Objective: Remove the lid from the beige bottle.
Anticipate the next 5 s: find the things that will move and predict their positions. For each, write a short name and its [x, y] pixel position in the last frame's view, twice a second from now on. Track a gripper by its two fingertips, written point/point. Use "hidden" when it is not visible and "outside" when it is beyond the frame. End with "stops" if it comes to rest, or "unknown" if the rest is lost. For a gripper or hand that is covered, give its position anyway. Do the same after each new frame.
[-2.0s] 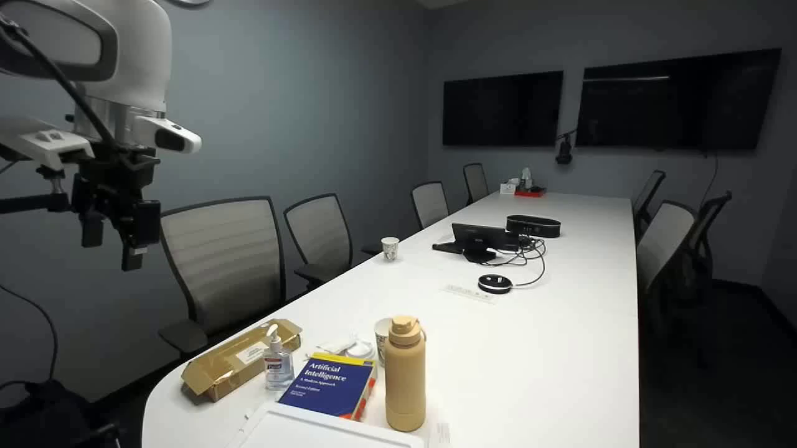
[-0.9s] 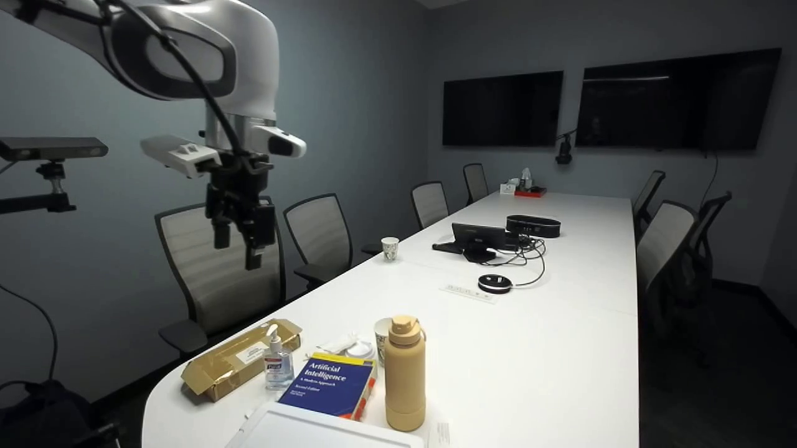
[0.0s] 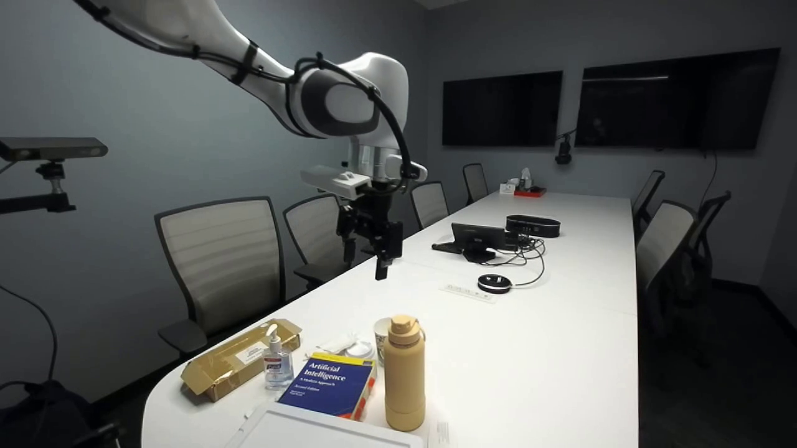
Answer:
gripper: [381, 279]/[351, 262] [408, 297]/[378, 279] [418, 311]/[389, 293] [421, 322]/[393, 304] [419, 324]/[391, 305] [417, 328]/[388, 309] [410, 330]/[392, 316] [408, 329]/[395, 320] [407, 329]/[393, 320] [406, 328]/[390, 321] [404, 329]/[386, 323]

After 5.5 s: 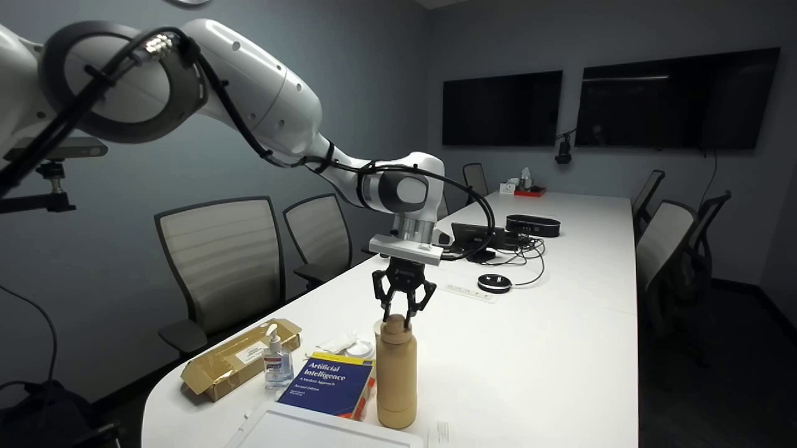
gripper: [406, 327]/[387, 322] [407, 323]/[388, 319] [402, 321]/[383, 318] [402, 318]/[384, 316] [404, 317]/[385, 316] [409, 317]/[390, 315] [409, 316]/[391, 311] stops

